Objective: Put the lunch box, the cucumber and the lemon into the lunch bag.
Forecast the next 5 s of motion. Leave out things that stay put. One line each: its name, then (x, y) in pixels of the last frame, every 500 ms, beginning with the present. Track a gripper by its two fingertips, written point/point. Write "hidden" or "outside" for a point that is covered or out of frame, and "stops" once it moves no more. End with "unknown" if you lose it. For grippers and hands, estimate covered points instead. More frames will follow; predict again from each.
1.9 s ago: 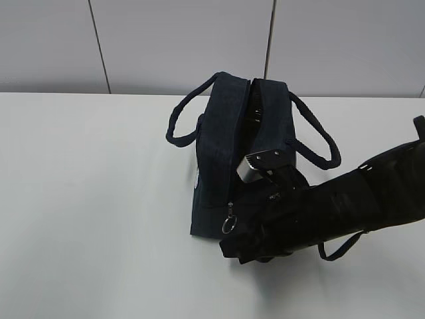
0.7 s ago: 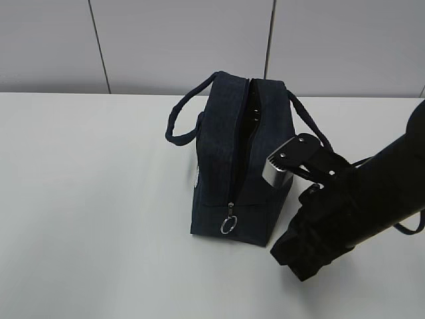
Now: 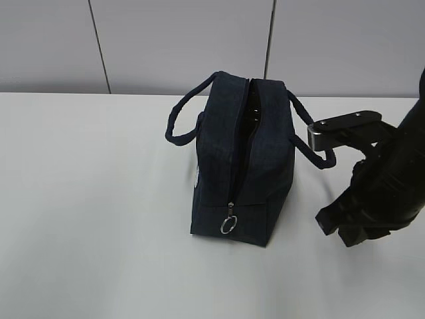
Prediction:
robot's right gripper: (344, 241)/(348, 240) (333, 193)/(337, 191) (311, 208)/(315, 205) (274, 229)/(278, 220) (247, 252)/(256, 238) (231, 246)/(246, 230) (229, 240)/(246, 228) (226, 241)/(243, 233) (217, 235)/(234, 229) (215, 237)/(233, 232) (216, 228)/(234, 224)

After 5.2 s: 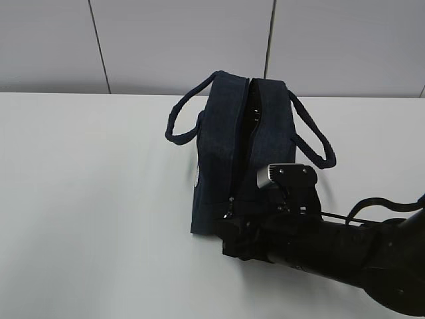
robot's right gripper: (218, 227)/(232, 224) (219, 228)/(231, 226) (223, 225)/(235, 223) (223, 223)/(239, 222) (229, 219)/(241, 219) (233, 225)/(243, 225) (235, 225)/(239, 225) (229, 227)/(236, 226) (222, 228)/(241, 227) (223, 224)/(242, 224) (220, 220)/(240, 221)

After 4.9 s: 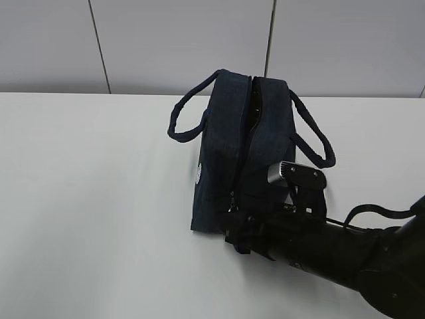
robot's right gripper: (220, 220)/(240, 220) (226, 216)/(235, 217) (226, 219)/(233, 219) (234, 230)/(240, 230) (224, 233)/(240, 229) (219, 232)/(233, 224) (229, 233)/(229, 233) (221, 237)/(237, 229) (223, 238)/(242, 230) (227, 228)/(247, 223) (223, 225)/(243, 220)

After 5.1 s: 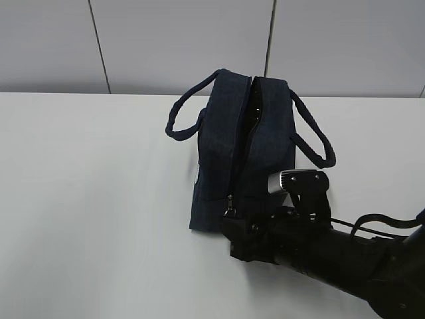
dark blue lunch bag: (245, 154) (244, 153) (243, 148) stops
robot's left gripper: outside outside outside outside outside outside outside outside (31, 174)/(45, 181) (97, 203)/(109, 211) (169, 221)/(180, 232)
robot's right gripper: (224, 224)/(243, 220) (220, 224)/(239, 224) (213, 210)/(232, 212) (221, 208)/(234, 210) (226, 207)/(228, 207) (214, 213)/(214, 213) (203, 225)/(203, 225) (248, 221)/(248, 221) (268, 210)/(268, 210) (282, 217)/(282, 217) (324, 238)/(324, 238)

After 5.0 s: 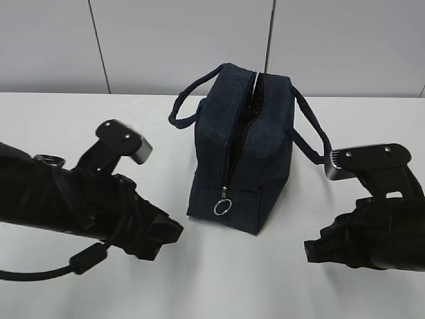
robot's left gripper: (169, 221)/(180, 232) (200, 210)/(213, 220) (216, 220)/(229, 233) (222, 201)/(234, 213) (229, 205)/(229, 205) (231, 187)/(231, 187) (234, 152)/(234, 152) (236, 117)/(236, 117) (239, 87)/(240, 88) (219, 79)/(235, 85) (197, 87)/(213, 91)
robot's right gripper: (324, 238)/(324, 238) (326, 240)/(326, 240) (327, 240)/(327, 240) (327, 240)/(327, 240) (327, 239)/(327, 239) (328, 240)/(328, 239) (328, 238)/(328, 238) (328, 238)/(328, 238) (329, 238)/(329, 238) (329, 238)/(329, 238) (333, 240)/(333, 240)

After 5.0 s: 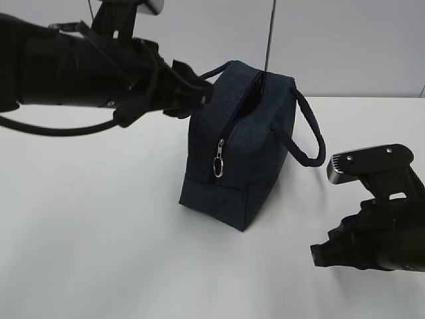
dark blue lunch bag: (240, 144) (240, 144) (240, 144) (240, 144) (241, 145) (242, 145) (248, 147) (256, 153) stops
robot's left gripper: (197, 87)/(213, 91) (185, 156)/(197, 165) (90, 189)/(103, 201) (128, 181)/(144, 197) (174, 182)/(186, 195) (193, 180)/(206, 193) (203, 182)/(206, 184) (237, 208)/(238, 209) (241, 212)/(242, 213) stops
robot's right gripper: (333, 240)/(333, 240) (333, 240)/(333, 240) (333, 242)/(333, 242) (339, 246)/(339, 246) (348, 250)/(348, 250) (348, 250)/(348, 250) (349, 250)/(349, 250) (356, 253)/(356, 253) (335, 234)/(335, 234) (310, 232)/(334, 224) (279, 240)/(299, 223)

